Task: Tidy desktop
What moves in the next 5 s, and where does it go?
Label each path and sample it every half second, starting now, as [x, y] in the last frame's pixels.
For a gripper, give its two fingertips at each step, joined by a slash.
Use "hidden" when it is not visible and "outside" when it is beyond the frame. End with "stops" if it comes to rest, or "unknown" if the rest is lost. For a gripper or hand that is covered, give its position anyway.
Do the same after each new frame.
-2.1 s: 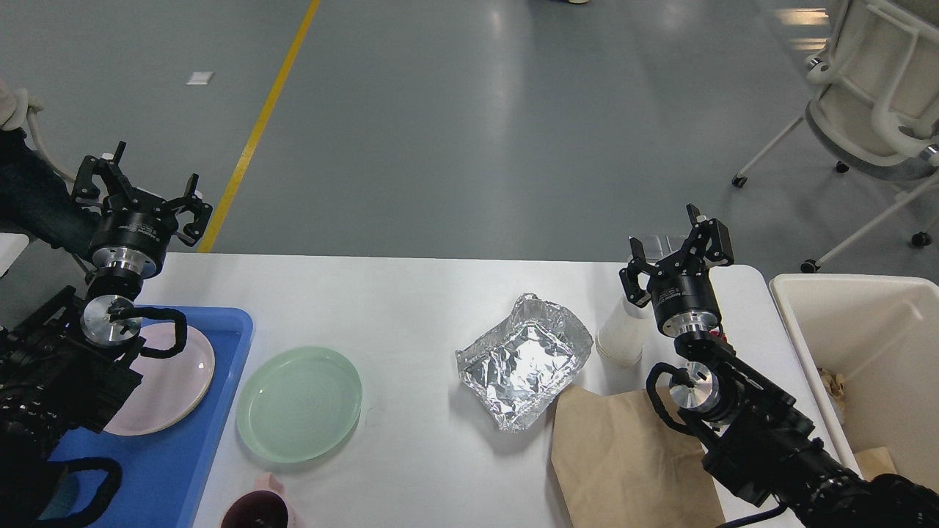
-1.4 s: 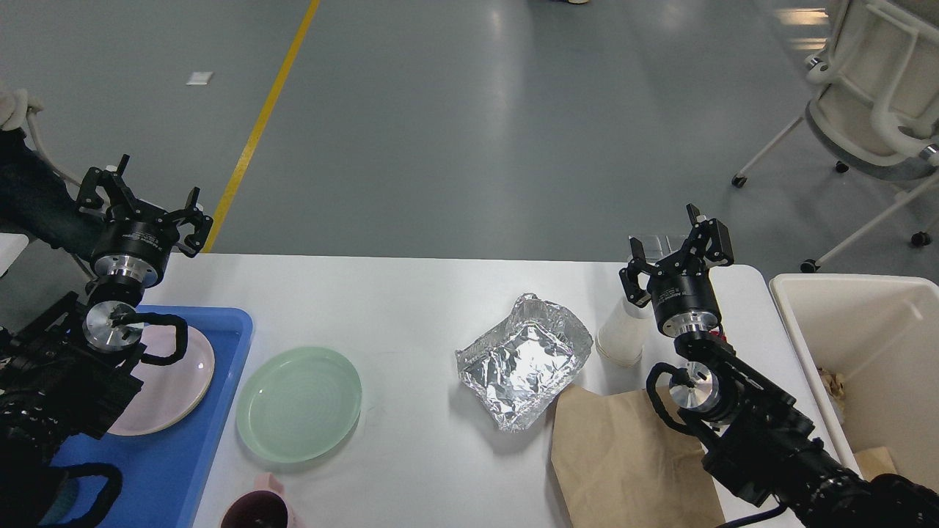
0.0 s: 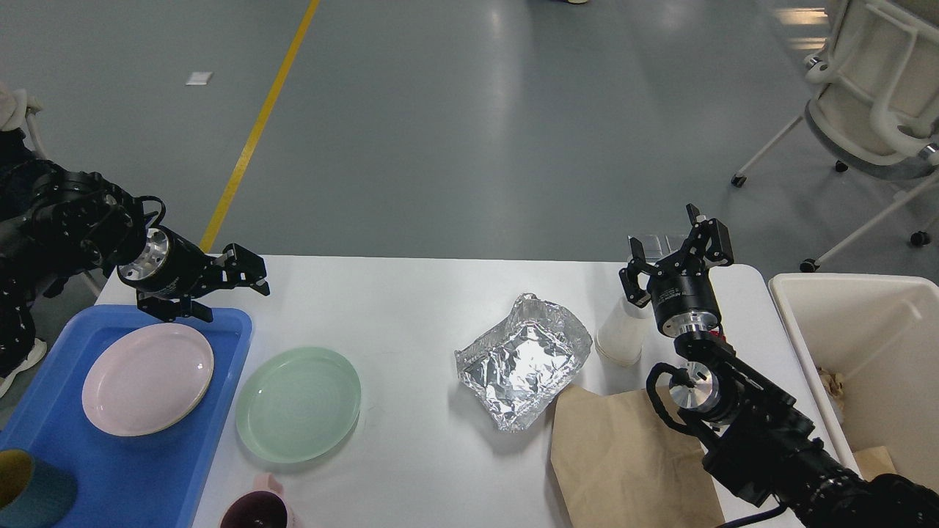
pink mug: [258, 512] [258, 512] [258, 512] [258, 512] [258, 512] [258, 512] [255, 514] [228, 501] [177, 472] [127, 459] [121, 482]
robot's left gripper: [262, 274]/[212, 301] [264, 355]/[204, 369] [243, 458]/[171, 463] [233, 504]/[157, 504] [242, 512]/[171, 511] outside/[187, 527] outside [228, 519]/[228, 519] [192, 449]/[192, 449] [88, 473]/[88, 473] [84, 501]/[84, 501]

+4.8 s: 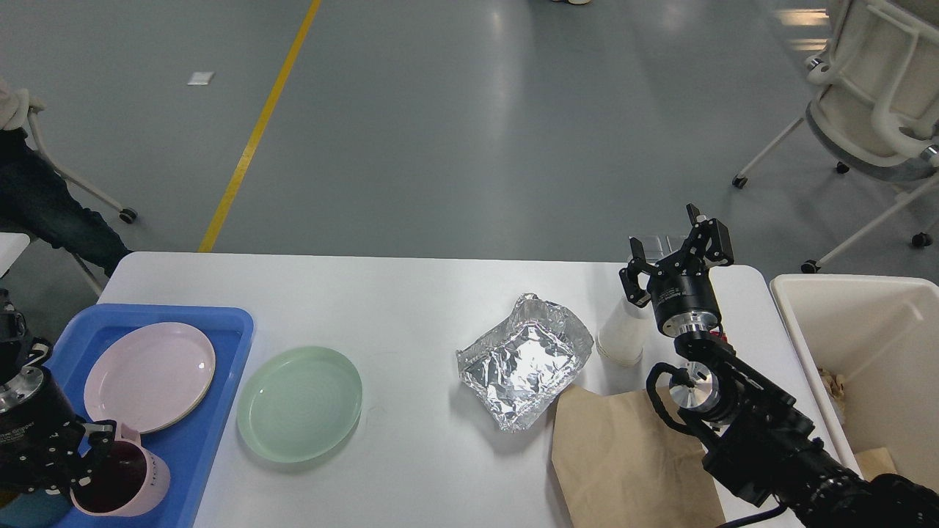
pink mug: [120, 477] [122, 491] stops
robot's left gripper: [78, 496]/[78, 496] [83, 511]/[79, 512] [98, 502]/[54, 515] [114, 463]/[40, 483] [159, 366]/[85, 370] [257, 340]/[196, 335] [306, 418]/[245, 414] [312, 445]/[256, 439] [302, 444]/[248, 454] [290, 444]/[246, 455] [296, 448]/[252, 459]

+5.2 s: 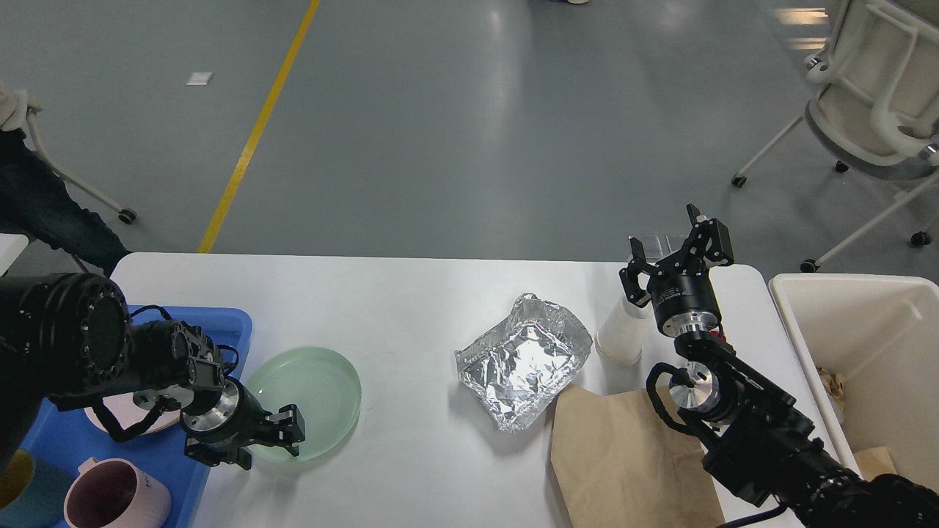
green plate: [299, 405] [303, 414] [323, 458] [321, 435] [317, 359] [255, 292] [150, 337] [136, 357] [137, 370] [141, 373] [146, 376]
robot's left gripper: [291, 446]/[248, 459] [281, 447]/[251, 458] [263, 473]/[263, 473] [259, 461]/[259, 461] [255, 379]/[255, 379] [185, 308]/[185, 308] [78, 364]/[78, 364] [60, 387]/[60, 387] [70, 402]/[70, 402] [74, 382]/[48, 399] [111, 331]/[57, 369]

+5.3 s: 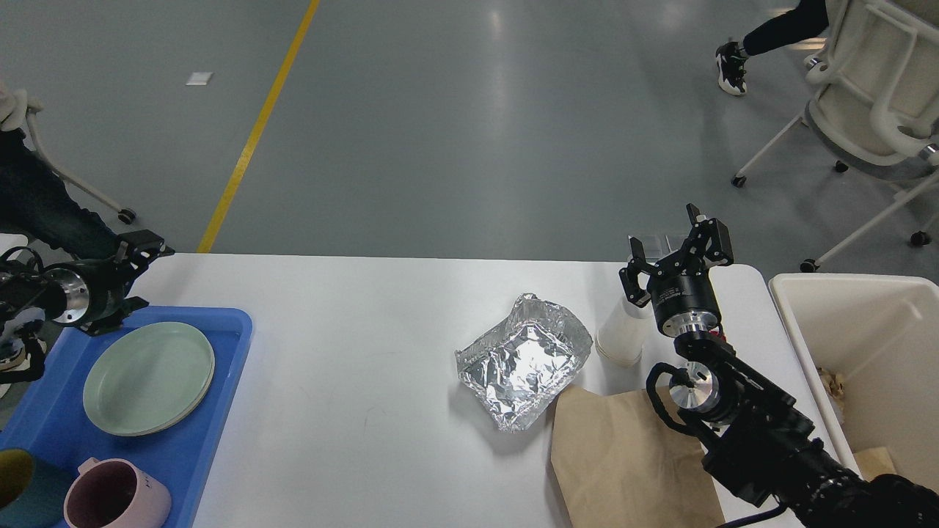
robot's left gripper: [149, 268]/[115, 313] [115, 217]/[156, 259] [95, 184]/[154, 217] [115, 72]/[182, 110] [112, 75]/[179, 113] [149, 126]/[209, 161] [158, 150]/[216, 184] [183, 188]/[237, 220] [180, 197]/[236, 226] stops

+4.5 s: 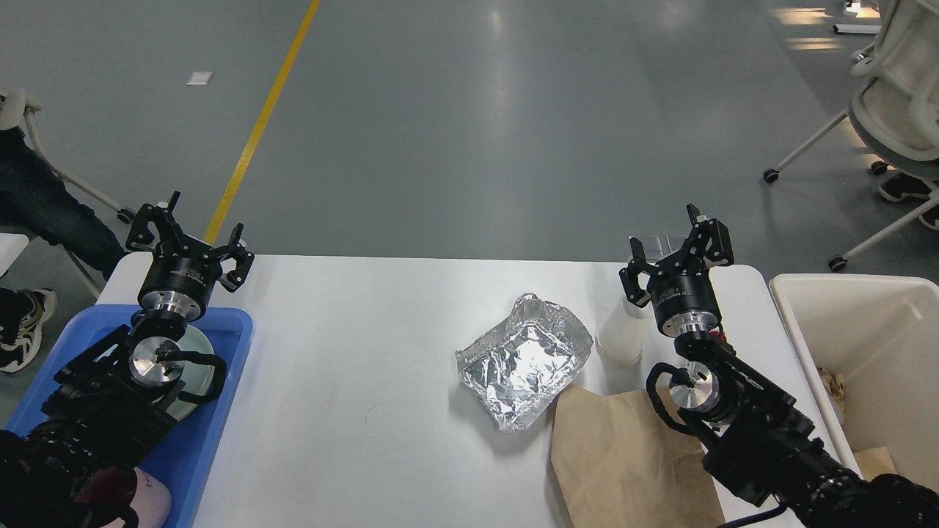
robot's right gripper: [687, 200]/[636, 231] [687, 200]/[636, 231] [687, 200]/[636, 232] [719, 161]/[666, 195] [742, 159]/[689, 194] [792, 174]/[737, 208] [804, 149]/[747, 185] [733, 137]/[710, 187] [661, 203]/[685, 241] [653, 229]/[708, 240] [636, 262]/[701, 261]

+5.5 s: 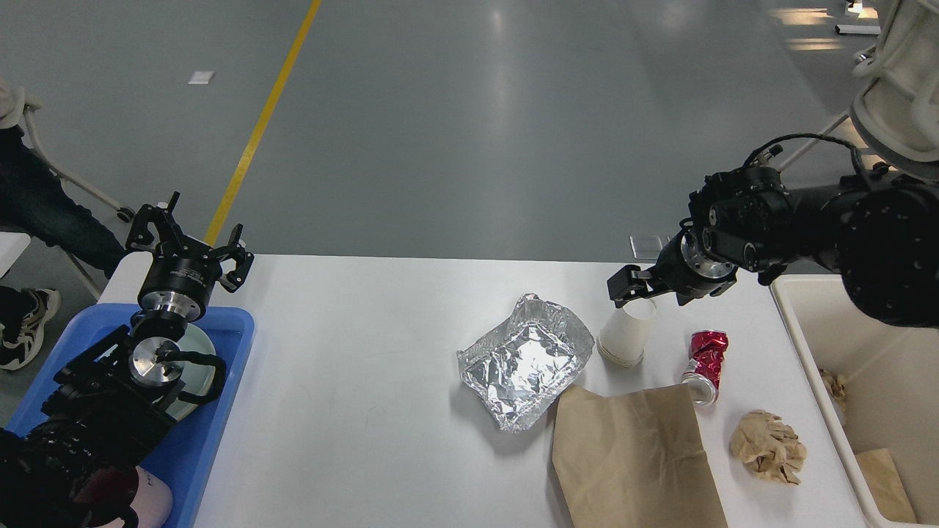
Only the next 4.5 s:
white paper cup: [627, 329] [627, 329] [627, 329] [629, 330] [696, 312] [800, 299] [889, 301] [886, 338] hidden hidden
robot's right gripper: [620, 301]/[677, 298] [612, 307]/[666, 306] [610, 309]/[652, 308] [635, 322]/[636, 322] [676, 268]/[680, 268] [738, 160]/[747, 163] [895, 271]/[904, 275] [879, 312]/outside [852, 319]/[908, 353] [767, 267]/[821, 289]

